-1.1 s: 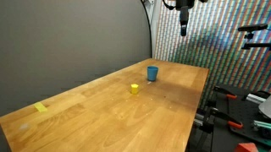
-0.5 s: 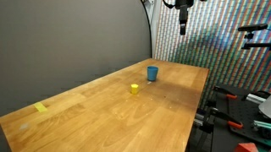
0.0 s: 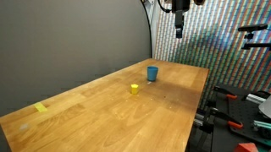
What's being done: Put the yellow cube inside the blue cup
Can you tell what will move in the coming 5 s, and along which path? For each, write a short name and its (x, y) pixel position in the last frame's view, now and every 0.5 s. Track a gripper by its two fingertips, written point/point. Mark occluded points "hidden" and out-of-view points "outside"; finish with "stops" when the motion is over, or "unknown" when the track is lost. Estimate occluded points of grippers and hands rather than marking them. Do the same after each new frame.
yellow block: (135, 89) (135, 89) (135, 89) (135, 89) (135, 89) (136, 83) (137, 69) (147, 57) (150, 64) stops
gripper: (179, 39)/(178, 39) (156, 55)/(153, 57) (143, 71)/(137, 75) (136, 81)/(128, 86) (138, 85)/(129, 91) (140, 90)/(135, 93) (140, 73)/(135, 75) (151, 60)/(146, 61) (154, 66)/(148, 68) (154, 67)/(148, 68) (155, 68)/(150, 69)

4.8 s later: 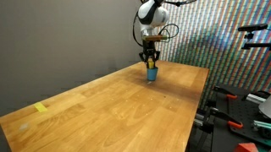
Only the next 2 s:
gripper: (154, 68)/(149, 68) (158, 68)/(150, 69) (162, 65)/(150, 66) (159, 46)/(148, 49) (158, 36)/(148, 39)

